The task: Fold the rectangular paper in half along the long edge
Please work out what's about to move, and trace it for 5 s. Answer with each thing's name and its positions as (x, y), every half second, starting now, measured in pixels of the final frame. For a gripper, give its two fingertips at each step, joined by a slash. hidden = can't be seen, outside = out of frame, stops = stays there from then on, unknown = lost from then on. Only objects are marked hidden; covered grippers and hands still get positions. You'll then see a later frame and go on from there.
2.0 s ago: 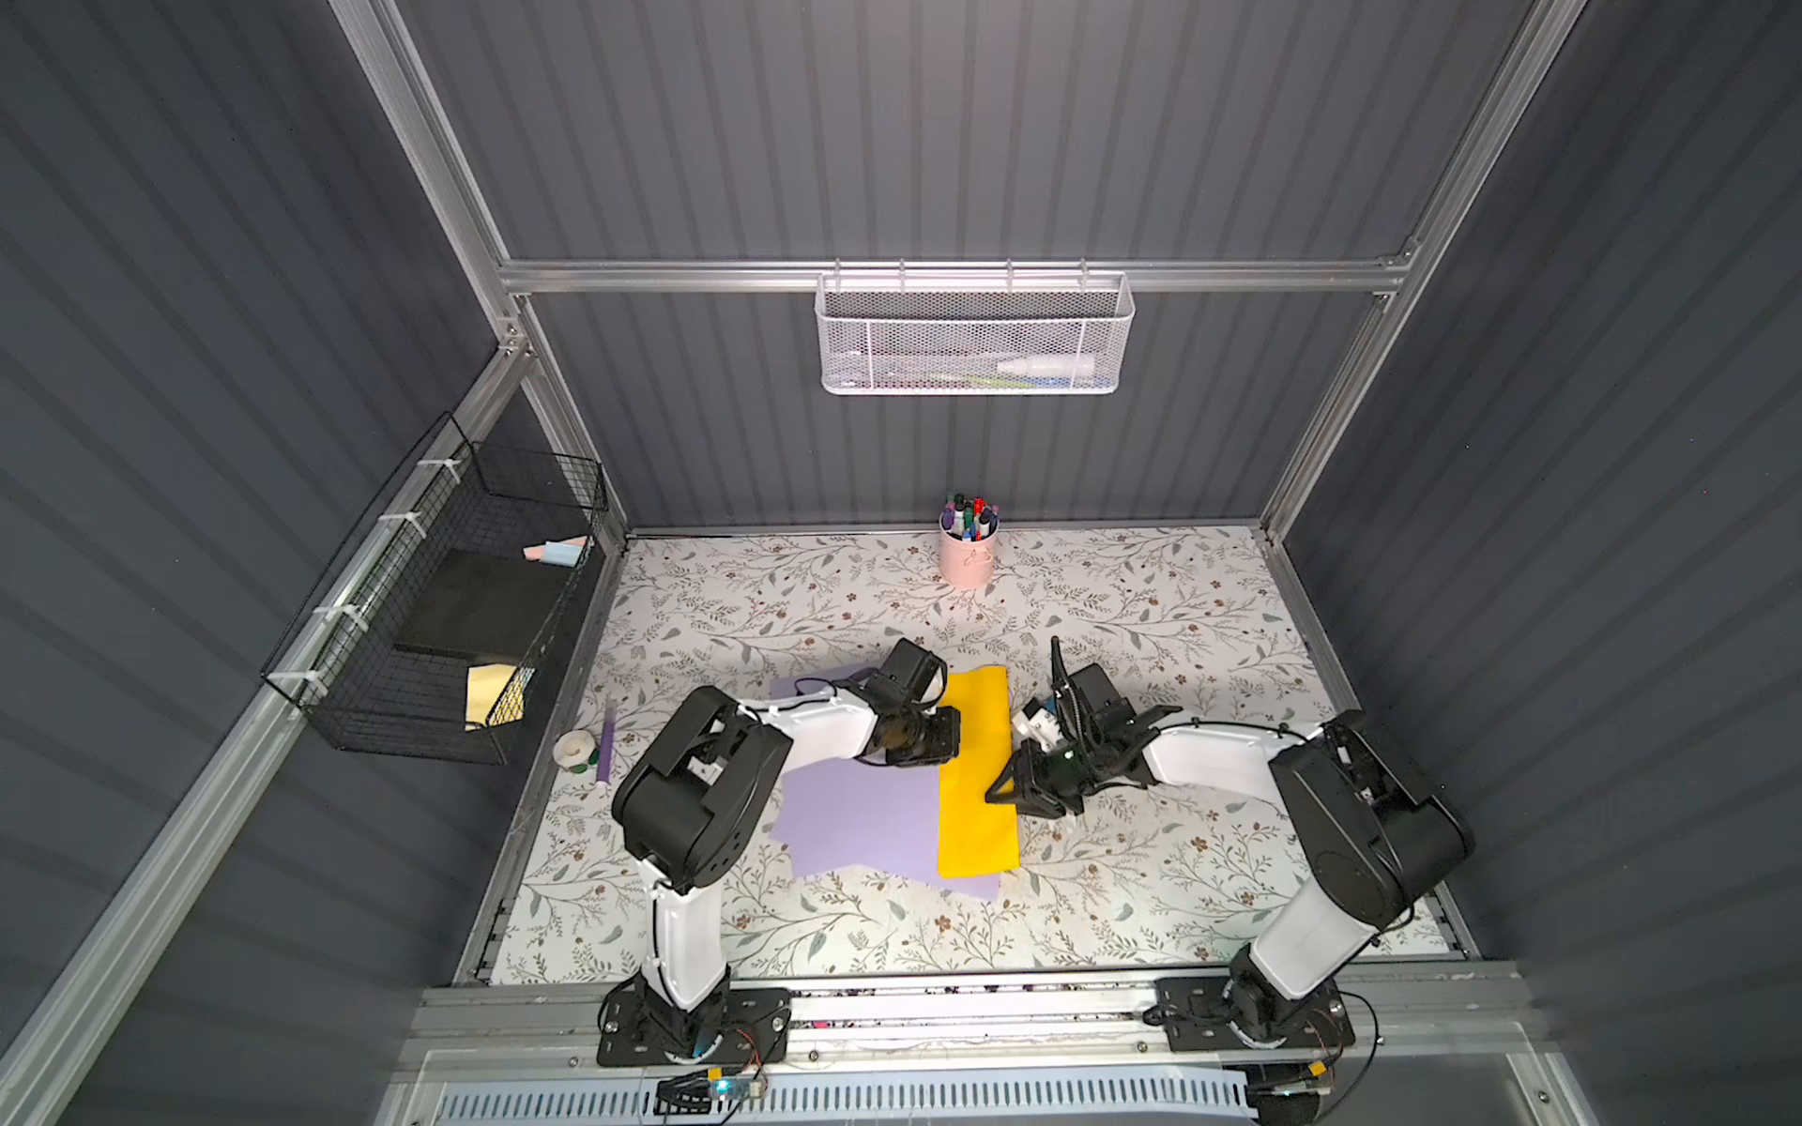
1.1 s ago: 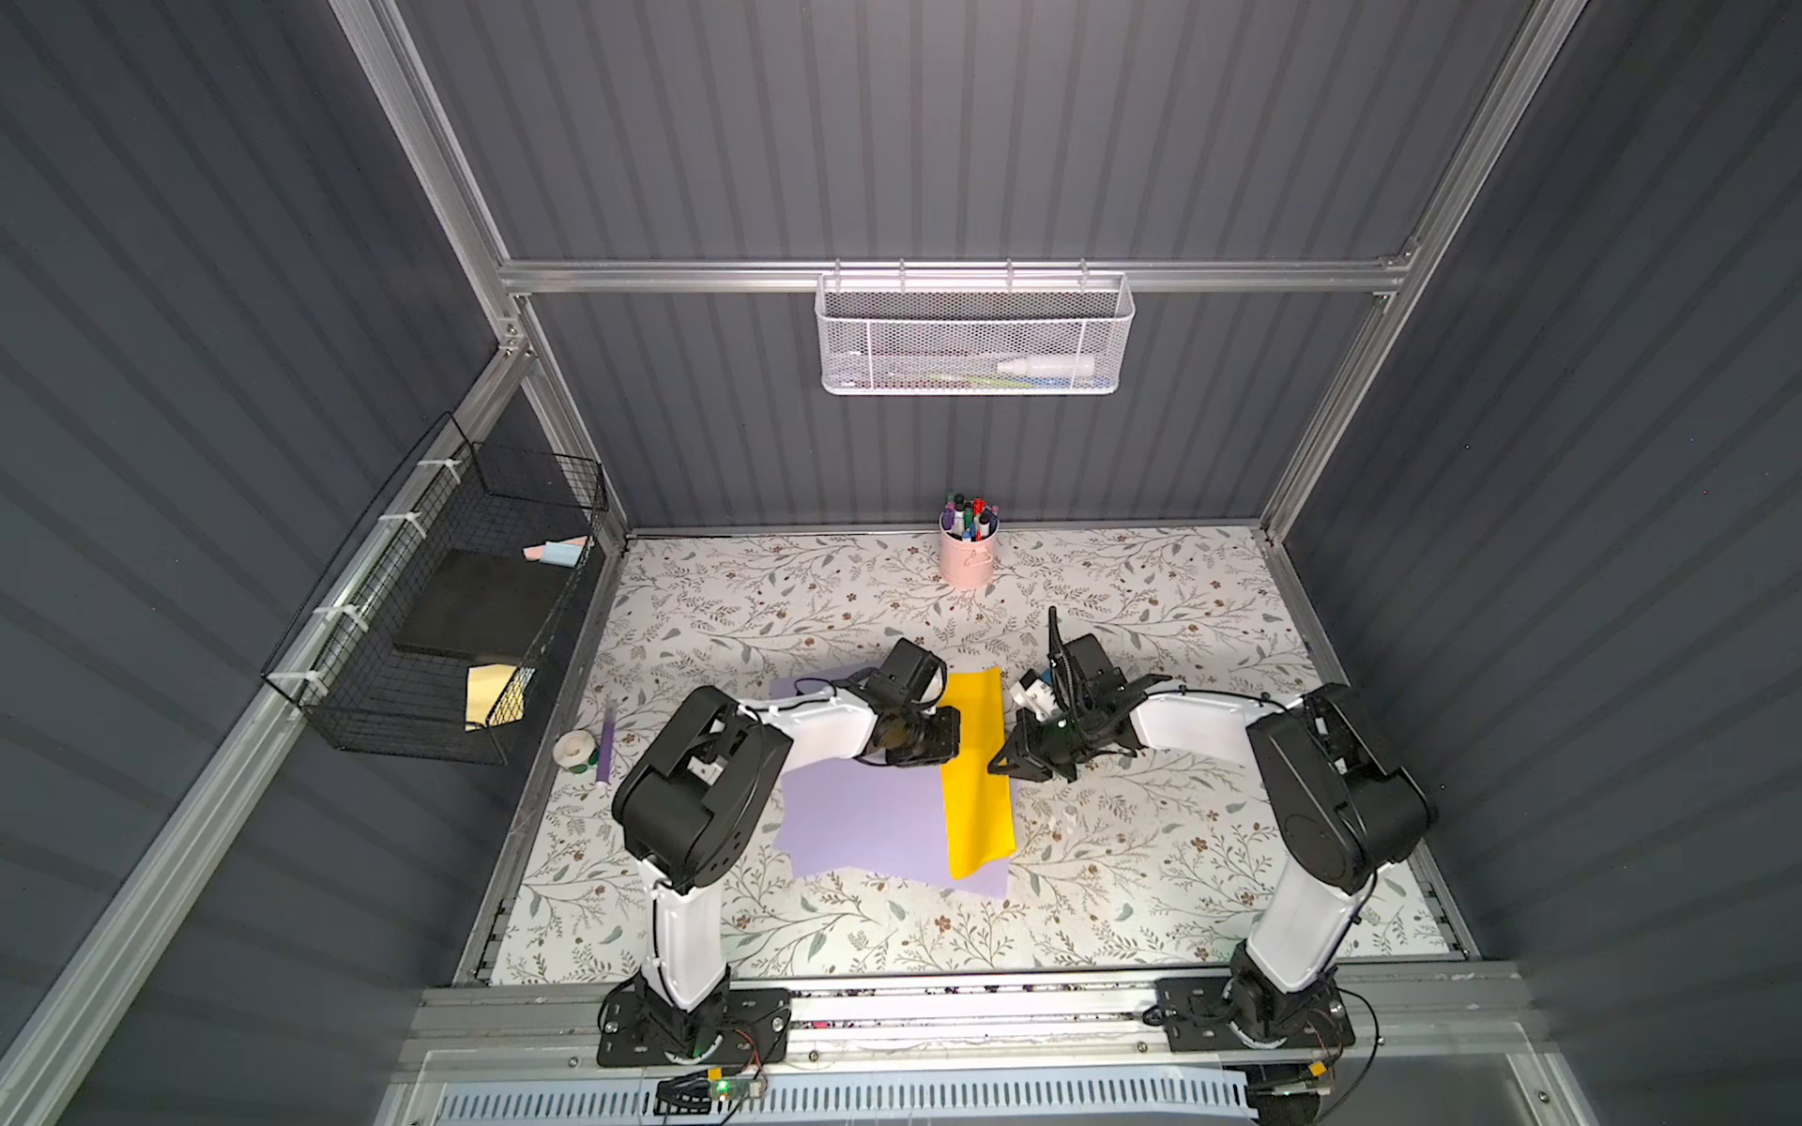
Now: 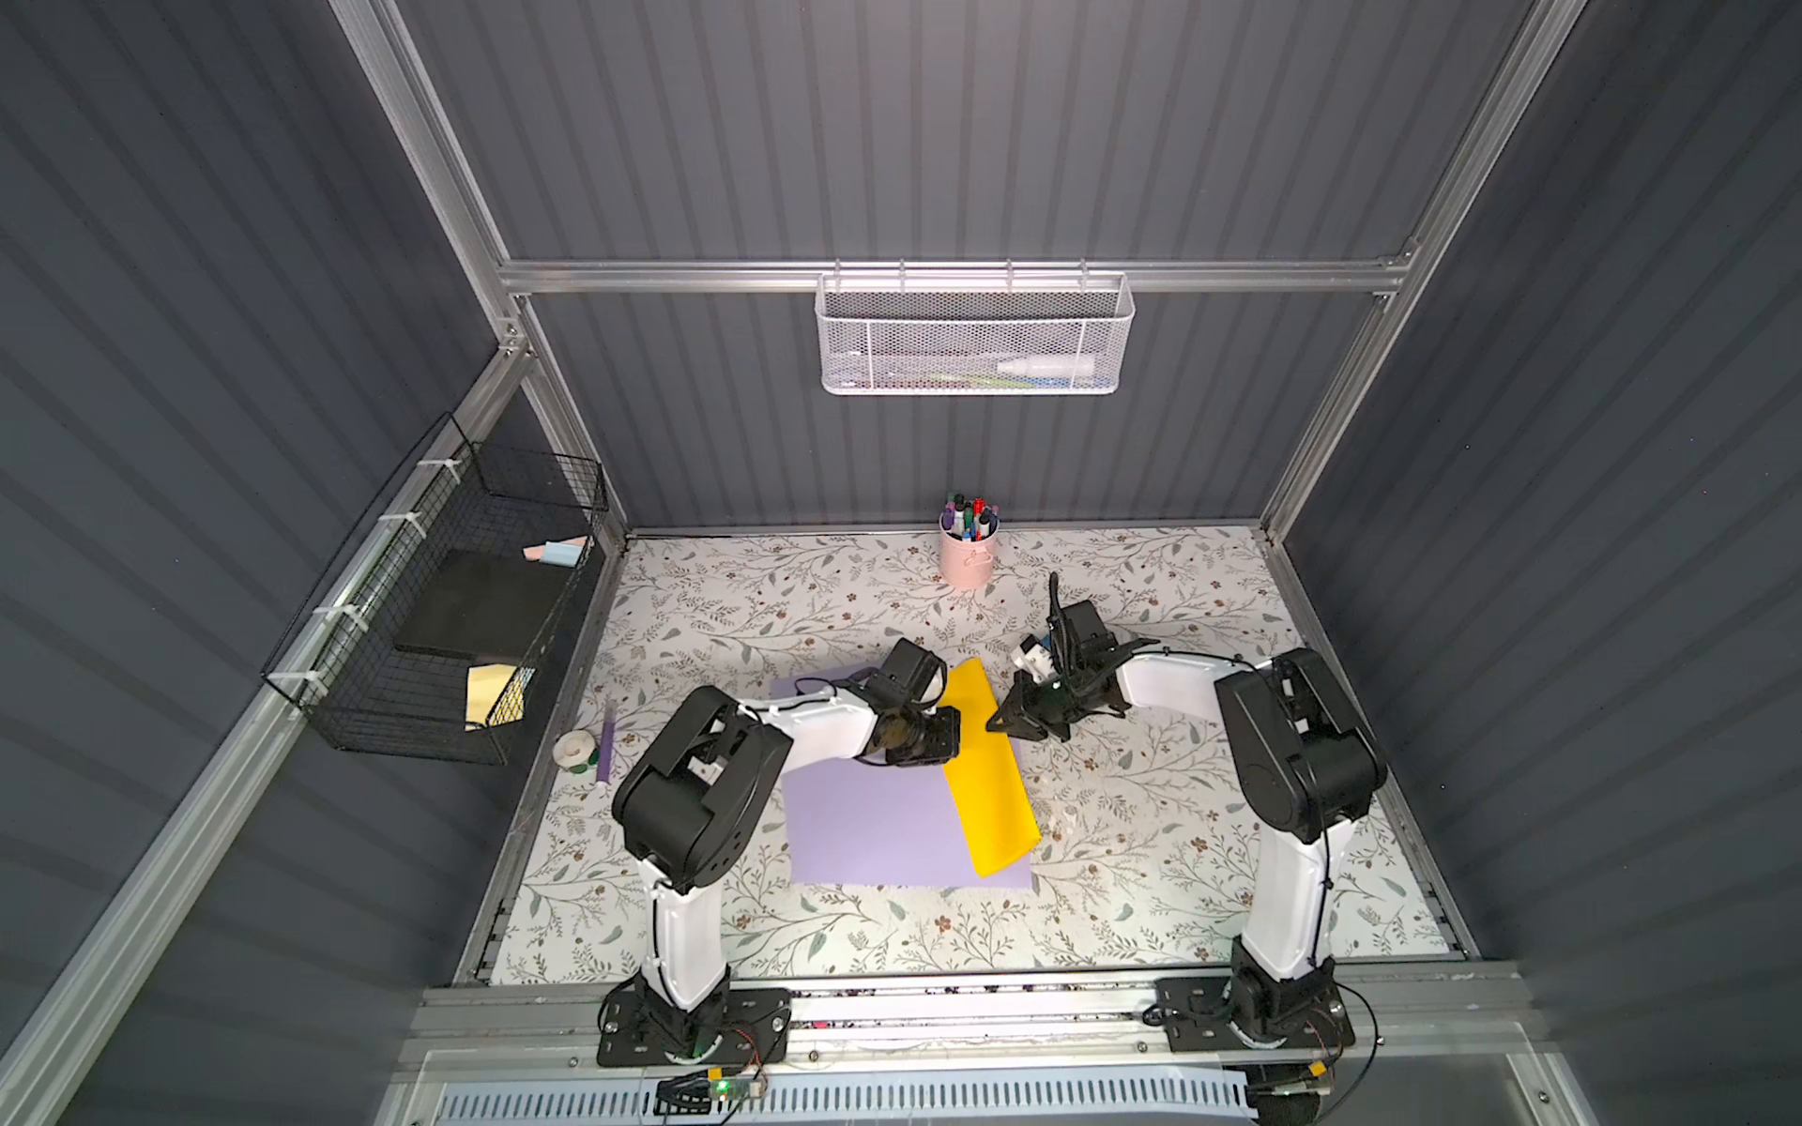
folded yellow paper: (988, 766) (983, 763) (1068, 738) (1141, 727) stops
robot's left gripper: (956, 753)/(957, 753) (941, 745)/(978, 742) (901, 663)/(966, 659) (870, 686)/(935, 681) (800, 725)/(866, 706) (774, 768)/(837, 736) (796, 774)/(844, 750) (842, 769)/(851, 765) (854, 770)/(855, 770) stops
robot's right gripper: (986, 727)/(990, 730) (992, 728)/(993, 729) (1121, 674)/(1122, 675) (1184, 695)/(1202, 717) (1087, 655)/(1113, 673) (941, 698)/(969, 702) (981, 725)/(1013, 726) (964, 734)/(993, 740) (955, 739)/(982, 747) (948, 754)/(968, 760) (960, 740)/(962, 741)

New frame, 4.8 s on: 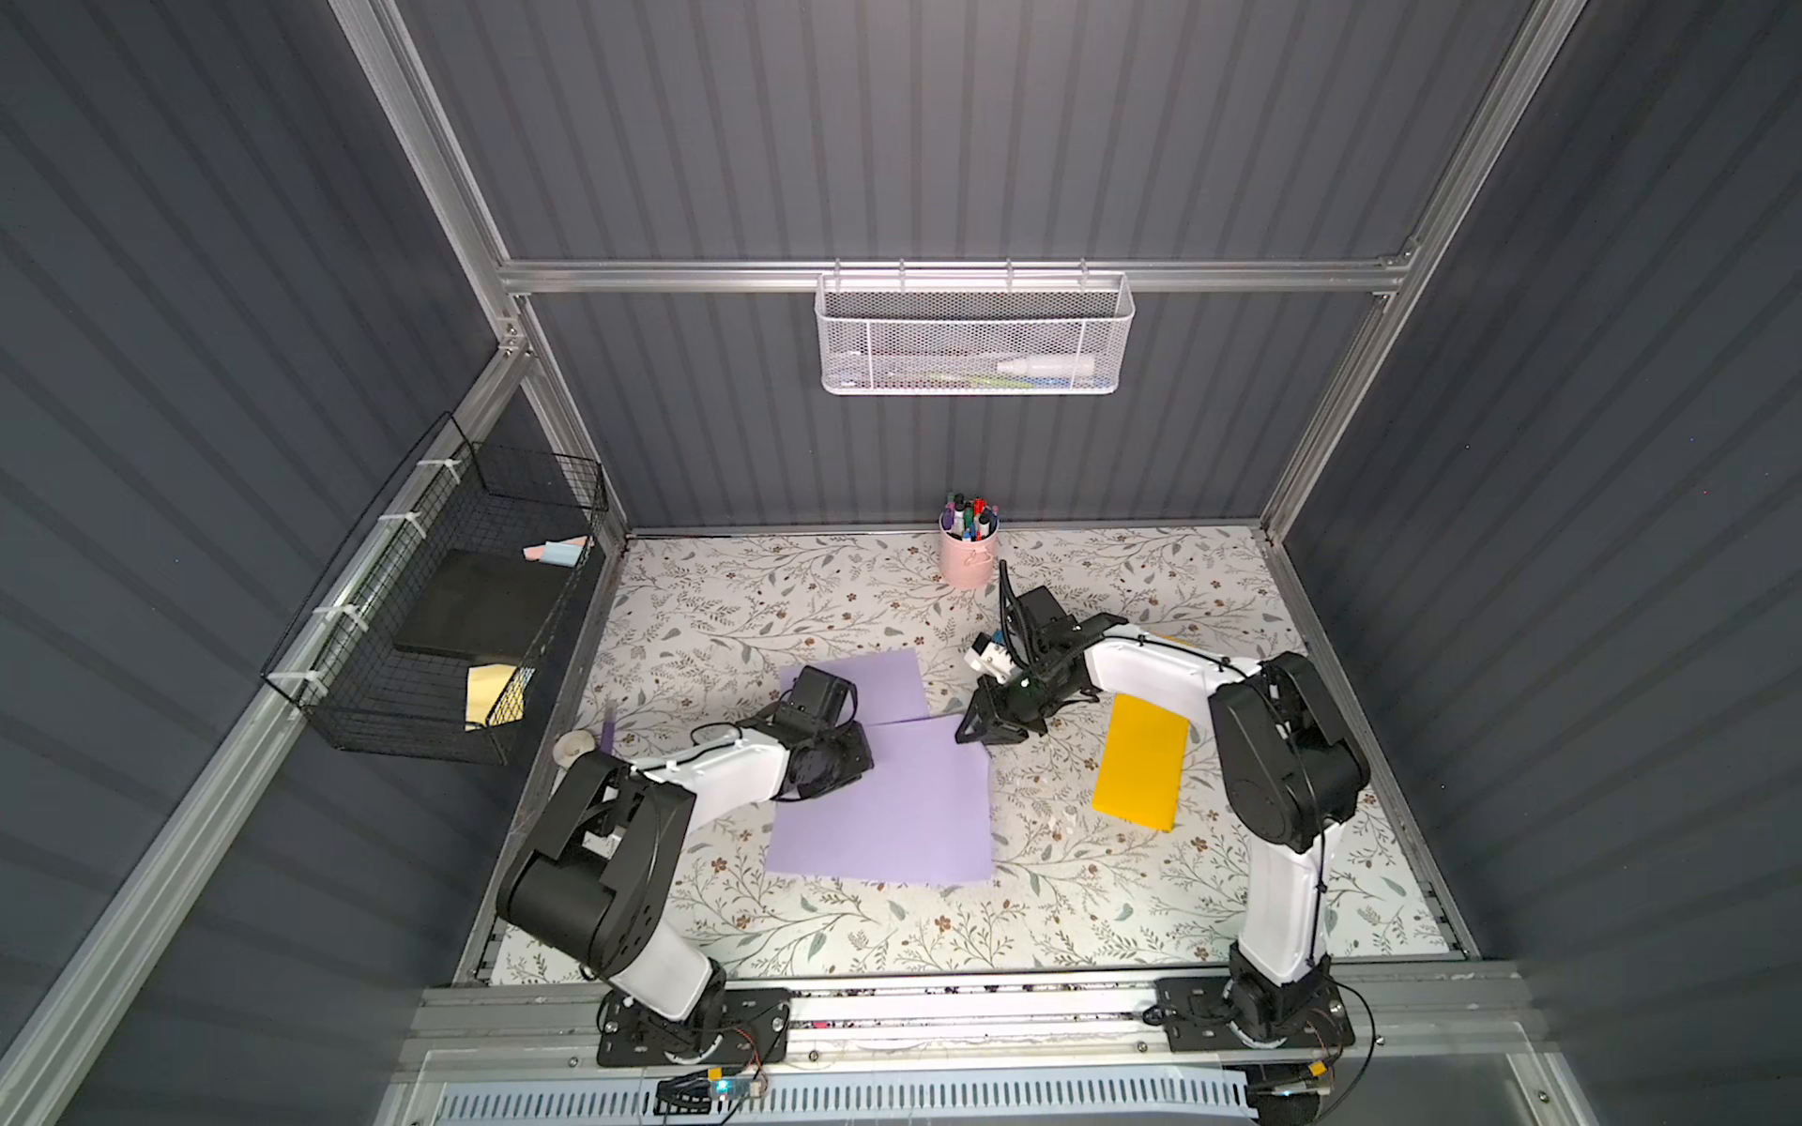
purple paper sheet: (881, 799) (893, 804) (956, 771) (1012, 767) stops
robot's left gripper: (860, 765)/(861, 765) (852, 763)/(874, 754) (827, 667)/(890, 641) (861, 716)/(906, 696) (913, 742)/(956, 727) (933, 723)/(961, 714) (960, 738)/(971, 735) stops
robot's right gripper: (956, 740)/(965, 743) (969, 750)/(970, 750) (1029, 747)/(1031, 749) (1093, 773)/(1093, 774) (1062, 782)/(1084, 803) (1030, 809)/(1062, 839) (1024, 791)/(1062, 819) (1078, 767)/(1118, 793) (1046, 786)/(1080, 806) (1049, 791)/(1062, 799) (1067, 792)/(1068, 792)

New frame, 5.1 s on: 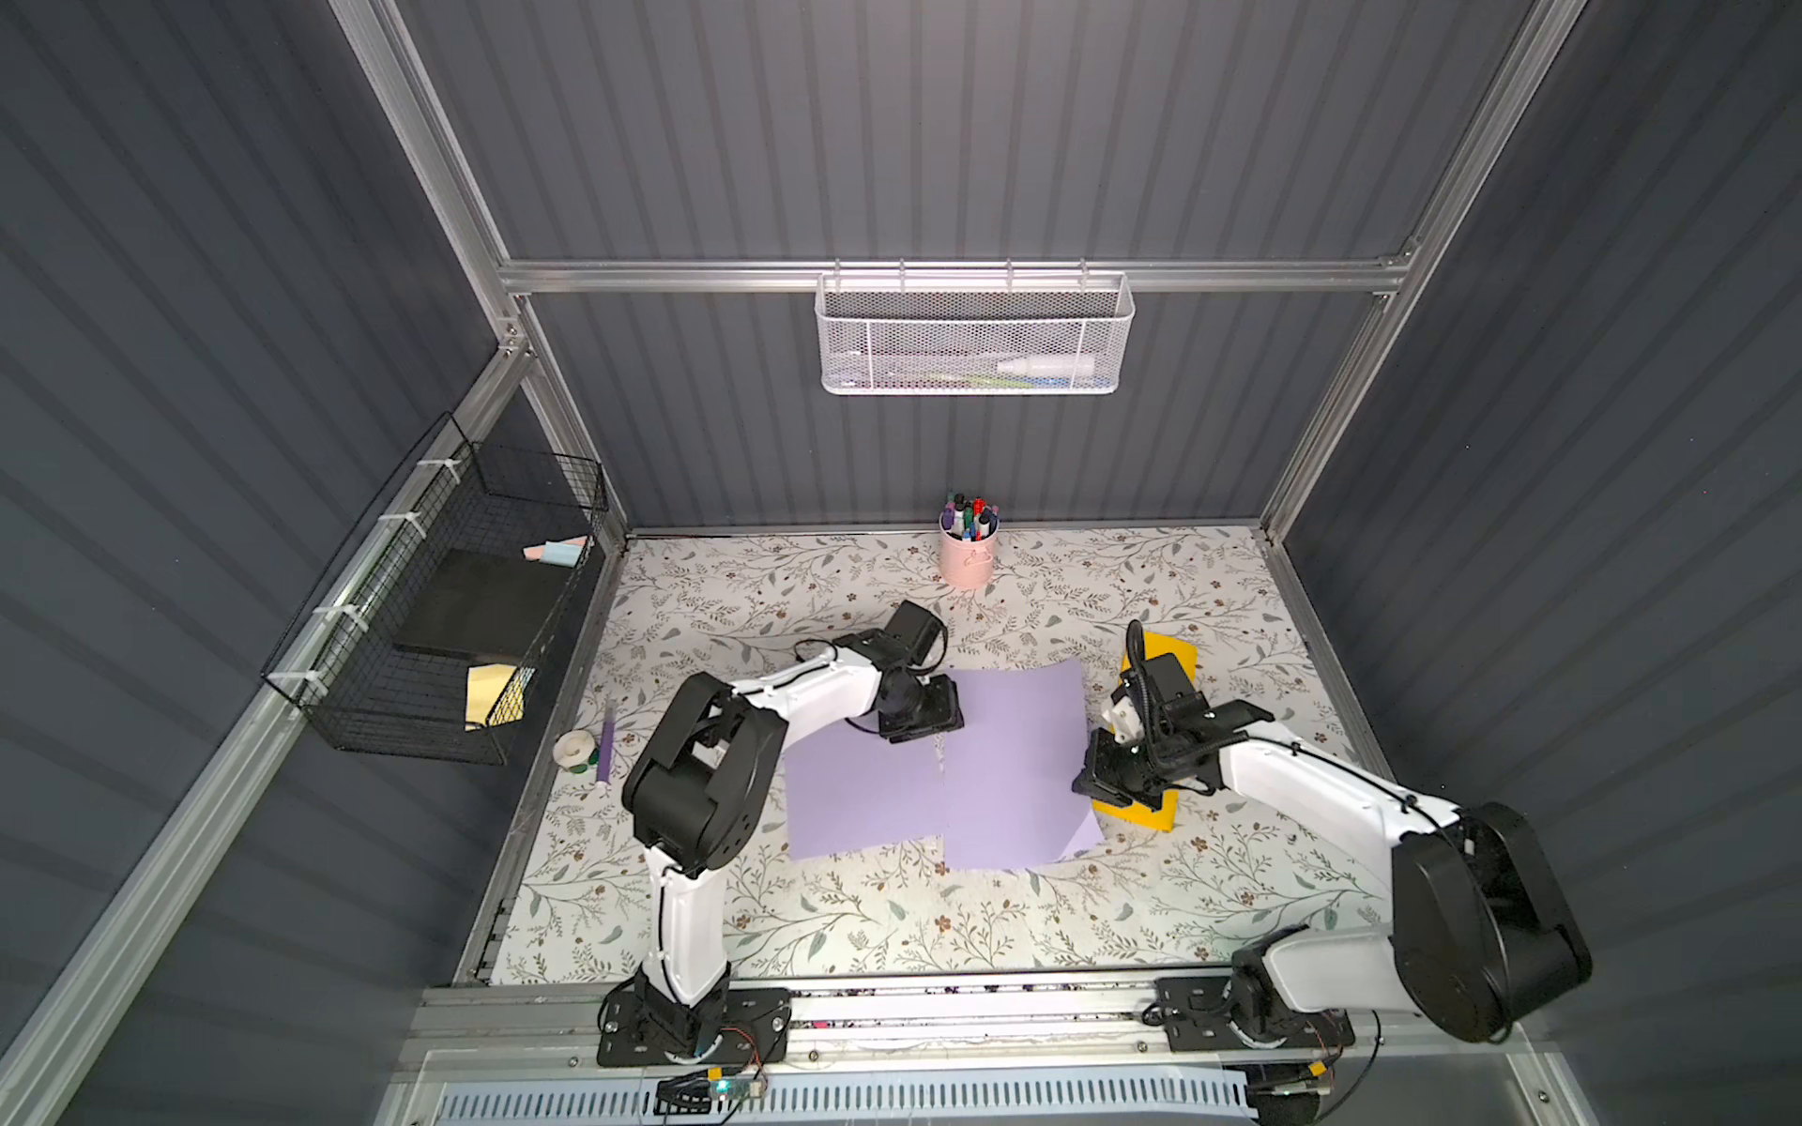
purple paper sheet: (1017, 766) (1048, 735) (938, 735) (949, 808) (980, 791) (983, 780) (972, 773) (957, 768) (948, 768) stops
robot's left gripper: (925, 729)/(960, 720) (893, 731)/(929, 723) (851, 707)/(890, 694) (824, 695)/(862, 679) (868, 730)/(896, 720) (913, 758)/(920, 757) stops
robot's right gripper: (1074, 788)/(1075, 789) (1064, 711)/(1065, 712) (977, 676)/(978, 676) (1021, 818)/(1022, 819) (1040, 824)/(1041, 824) (1044, 817)/(1045, 818) (1036, 799)/(1036, 800) (983, 777)/(984, 778) (952, 781)/(953, 781) (936, 784)/(937, 785) (936, 784)/(937, 784)

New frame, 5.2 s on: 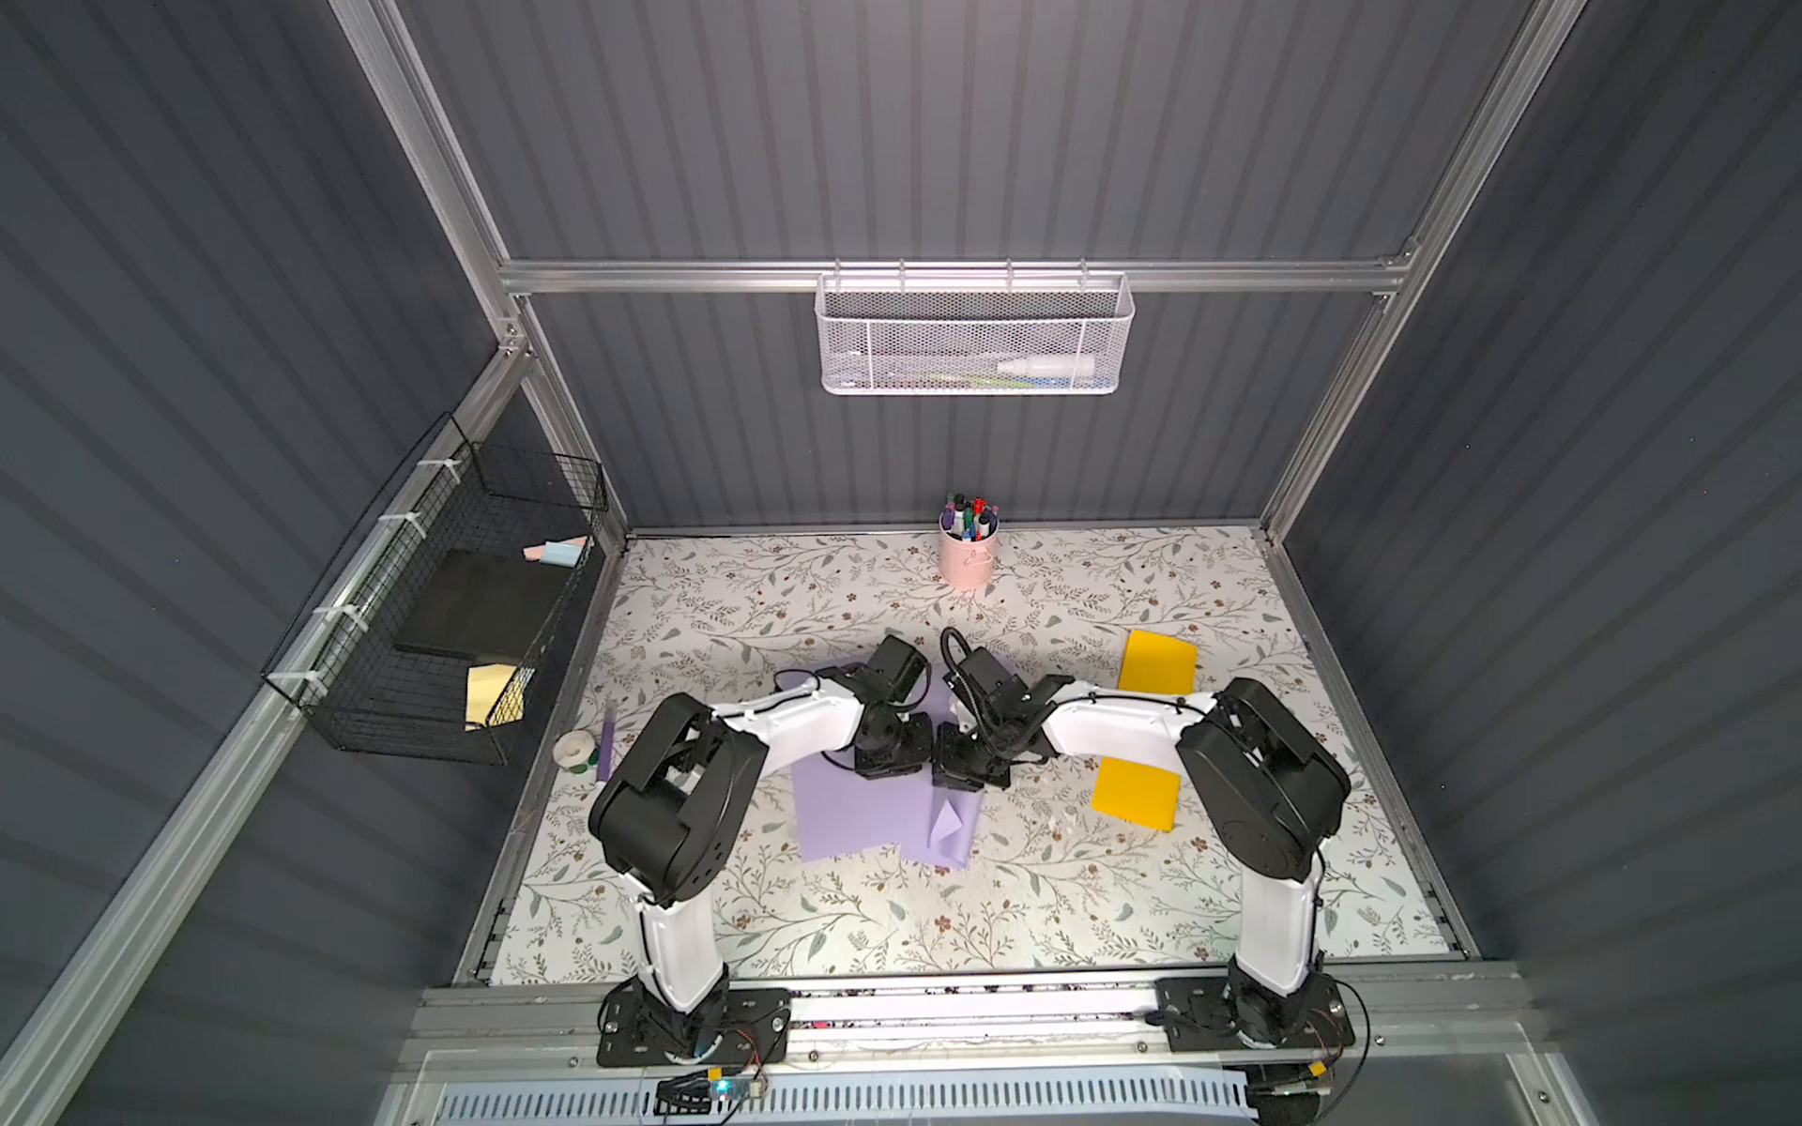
robot's right gripper: (933, 783)/(934, 783) (926, 786)/(928, 787) (910, 781)/(930, 789) (921, 795)/(922, 795) (921, 795)/(922, 795) (925, 796)/(929, 797) (1013, 726)/(1039, 743) (981, 735)/(1004, 755) (968, 726)/(989, 743) (956, 730)/(978, 743) (961, 744)/(983, 756)

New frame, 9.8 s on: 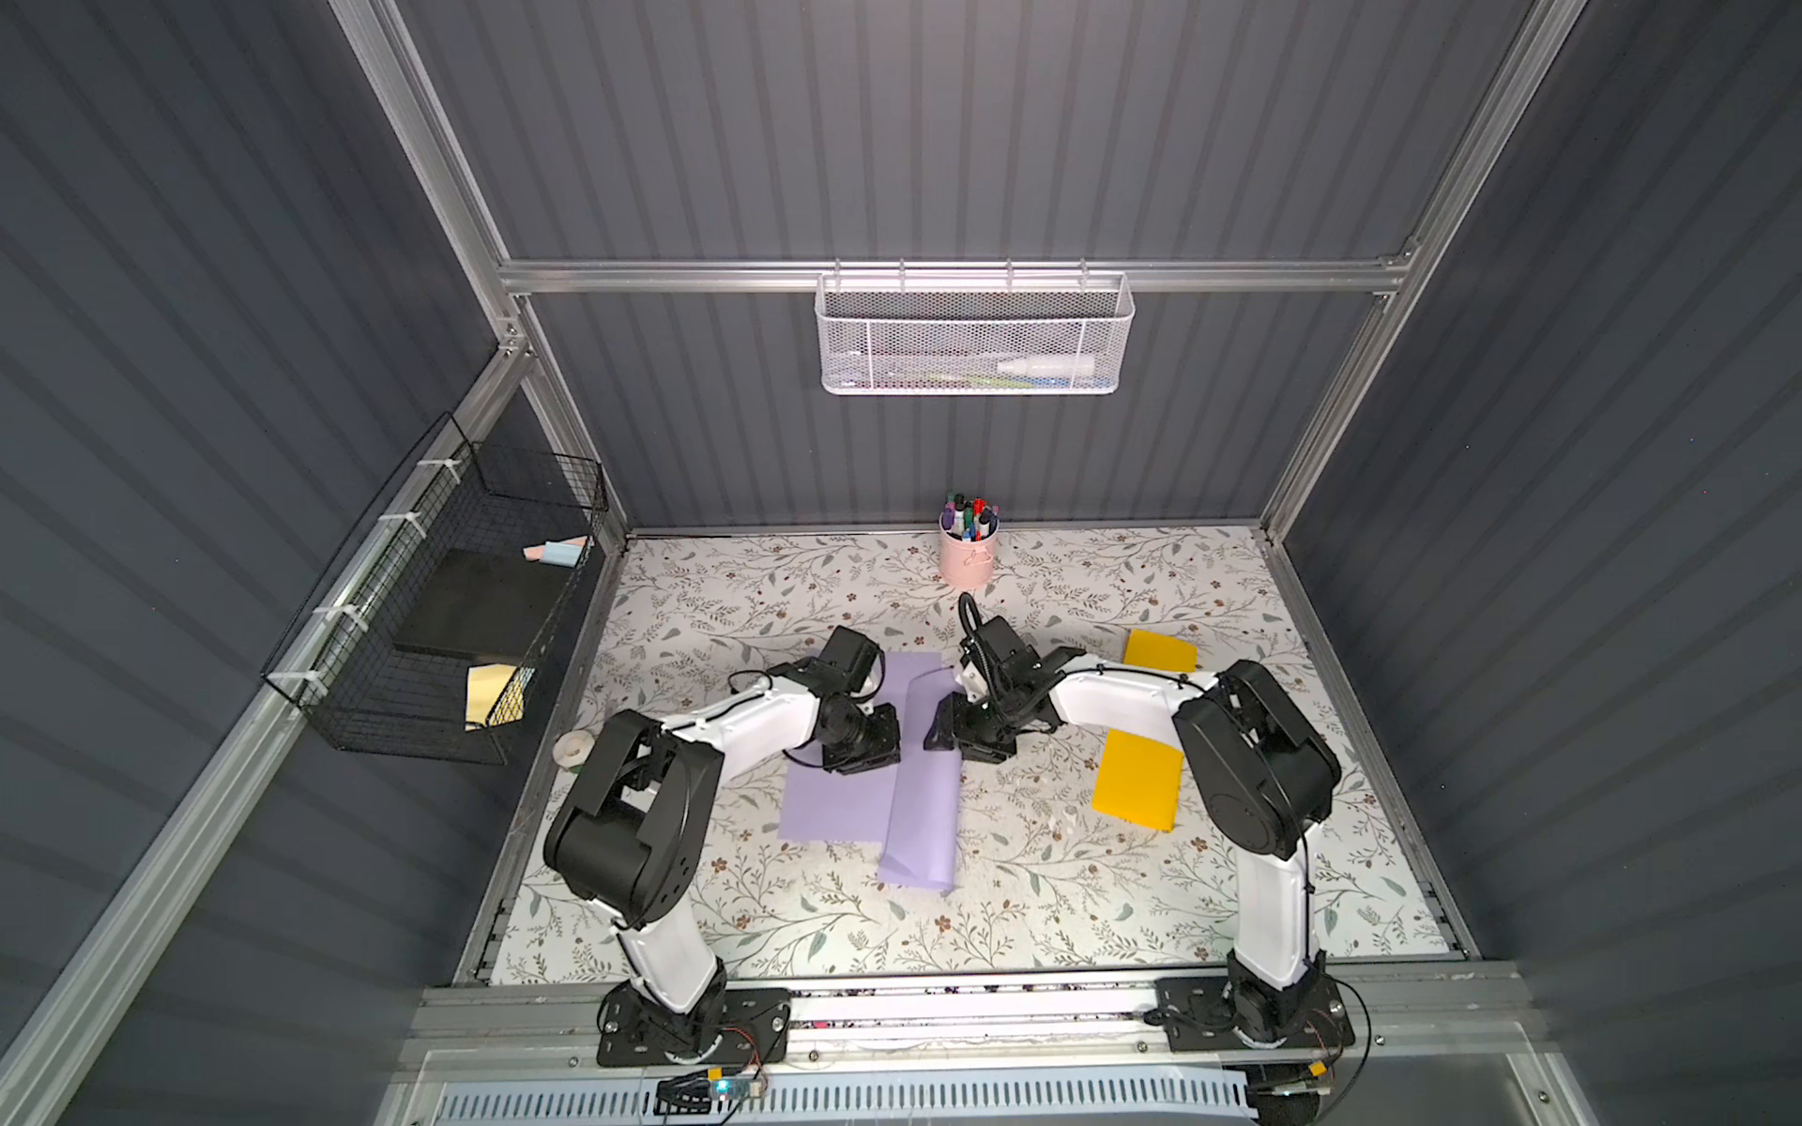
robot's left gripper: (890, 761)/(900, 758) (916, 746)/(920, 745) (911, 767)/(914, 766) (909, 773)/(911, 772) (909, 773)/(910, 772) (909, 773)/(910, 773) (908, 773)/(910, 772) (908, 773)/(910, 772) (906, 774)/(910, 772) (904, 730)/(921, 725) (916, 770)/(921, 768)
robot's right gripper: (926, 750)/(956, 759) (923, 751)/(953, 759) (923, 751)/(953, 759) (924, 752)/(955, 760) (969, 776)/(982, 780) (956, 770)/(960, 771) (948, 758)/(951, 759) (951, 764)/(954, 765) stops

